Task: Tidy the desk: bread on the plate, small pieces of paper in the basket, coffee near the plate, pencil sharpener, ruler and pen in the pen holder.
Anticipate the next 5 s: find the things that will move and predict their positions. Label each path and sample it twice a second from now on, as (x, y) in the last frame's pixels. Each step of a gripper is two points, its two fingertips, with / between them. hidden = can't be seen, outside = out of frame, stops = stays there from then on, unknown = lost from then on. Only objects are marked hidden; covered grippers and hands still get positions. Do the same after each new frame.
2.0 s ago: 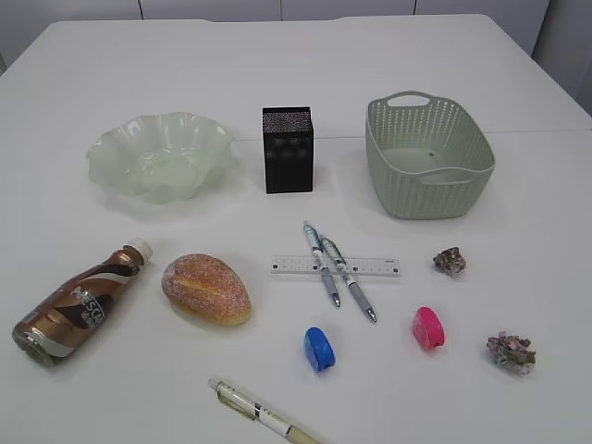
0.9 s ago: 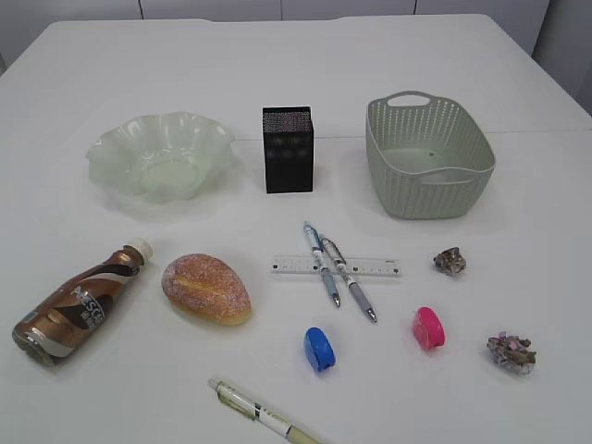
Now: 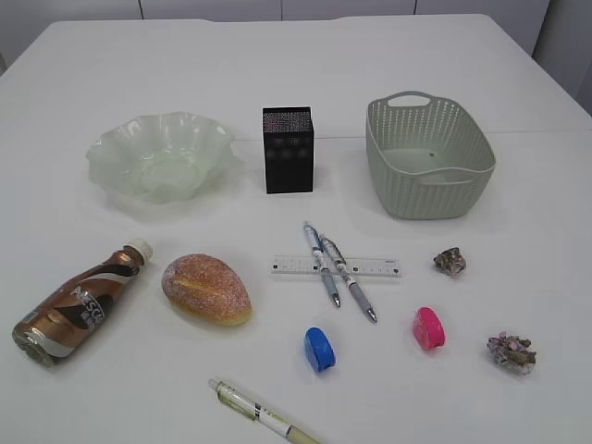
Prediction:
robot's left gripper: outside outside outside outside (6, 147)/(49, 169) (31, 160)/(69, 189) (28, 145)/(47, 188) (118, 172)/(112, 217) (199, 190)/(201, 232) (214, 198)/(218, 238) (214, 195)/(218, 235)

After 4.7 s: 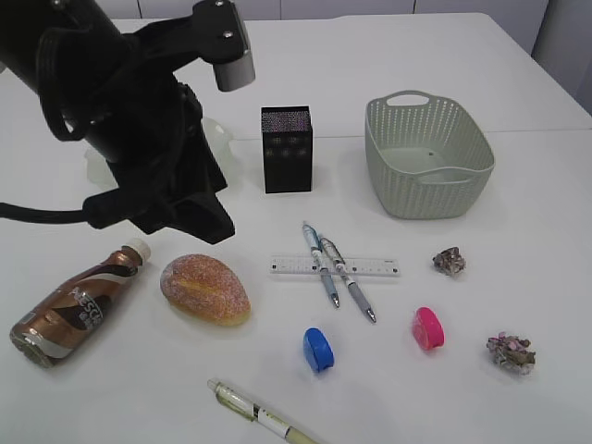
sugared bread roll: (206, 290) (206, 290) (206, 290) (206, 290) (205, 283) (200, 279) (199, 279) (211, 250) (195, 201) (172, 150) (149, 99)
robot's left gripper: (219, 197)/(224, 236) (200, 191)/(202, 232) (195, 201)/(192, 253) (211, 232)/(203, 280) (221, 245)/(212, 292) (223, 262)/(215, 303) (217, 276)/(215, 289) (228, 237)/(232, 247) (237, 182)/(247, 187) (212, 99)/(224, 98) (153, 41)/(164, 41)

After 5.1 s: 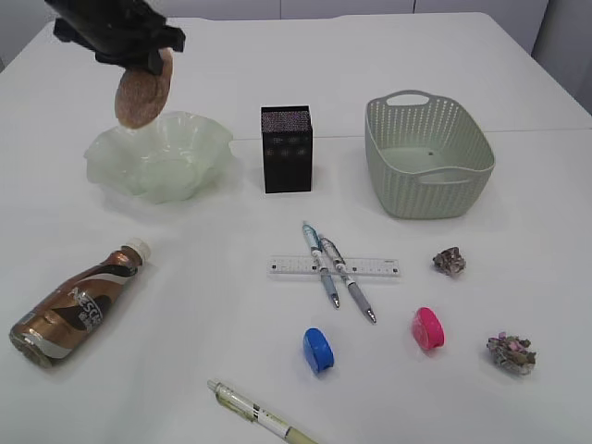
sugared bread roll: (143, 87) (155, 124) (166, 155) stops
robot's left gripper: (152, 64)/(162, 65) (157, 114)/(173, 115) (137, 114)/(183, 119) (102, 69)/(150, 73) (92, 42)/(142, 41) (33, 12)/(89, 11) outside outside stops
robot's right gripper: outside outside outside outside outside outside outside (560, 330)/outside (519, 375)/(566, 359) (472, 339)/(509, 318) (496, 304)/(533, 293)

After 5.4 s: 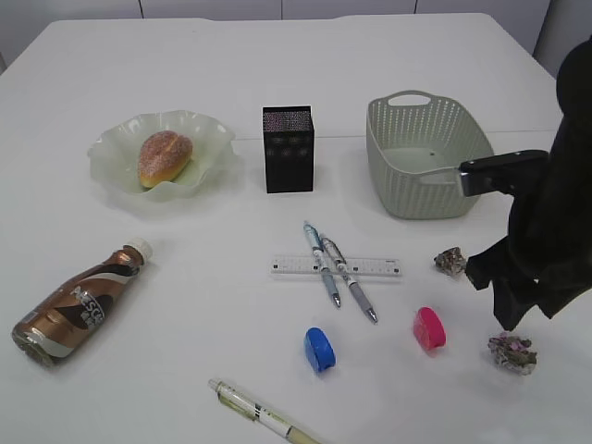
larger pinkish crumpled paper ball: (512, 353) (512, 353) (512, 353) (512, 353) (512, 353) (514, 354) (516, 355) (516, 355) (519, 359) (532, 356) (540, 264)
robot's right gripper: (507, 322)/(544, 310) (496, 349)/(530, 335) (510, 337)/(543, 326) (498, 336)/(533, 330) (500, 336)/(546, 330) (497, 350)/(551, 343) (493, 371)/(547, 364) (490, 364)/(533, 359) (508, 363)/(518, 361) (526, 369)/(529, 369) (530, 266)/(532, 266)

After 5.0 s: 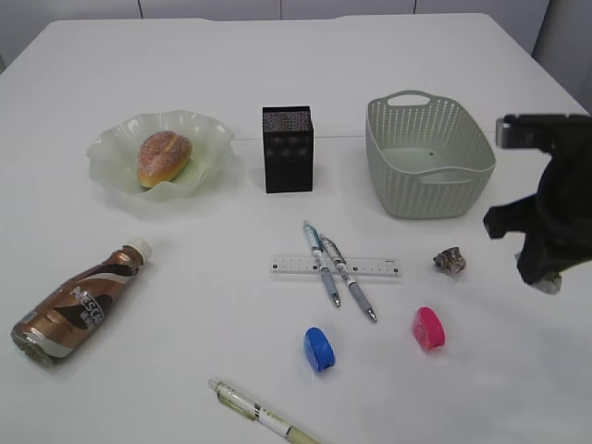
larger pinkish crumpled paper ball: (541, 275) (523, 142) (479, 114) (456, 103) (427, 126) hidden hidden hidden hidden hidden hidden
robot's right gripper: (531, 279)/(533, 279) (511, 137)/(514, 137) (470, 110)/(472, 110) (446, 96)/(448, 96) (422, 100)/(431, 98) (404, 119)/(442, 113) (426, 91)/(468, 84) (432, 90)/(474, 85) (463, 92)/(508, 87) (464, 196)/(506, 190) (449, 240)/(489, 238)

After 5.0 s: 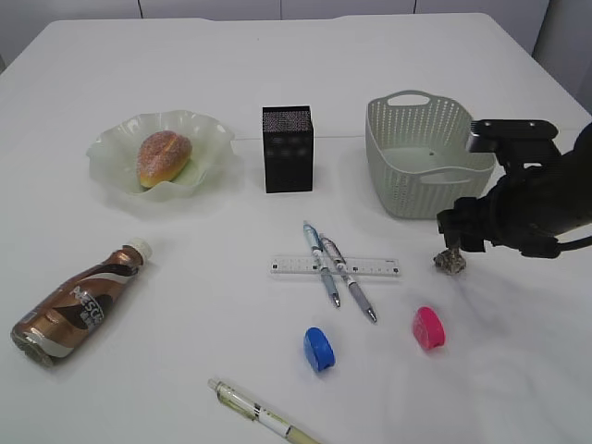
robot's right gripper: (449, 240)/(489, 238) (445, 240)/(485, 238) (443, 233)/(483, 231) (435, 244)/(473, 242) (430, 253)/(467, 250) (425, 250)/(462, 247) (424, 244)/(461, 242) (424, 256)/(461, 254) (426, 265)/(458, 262) (442, 268)/(445, 268) (455, 256)/(457, 256)

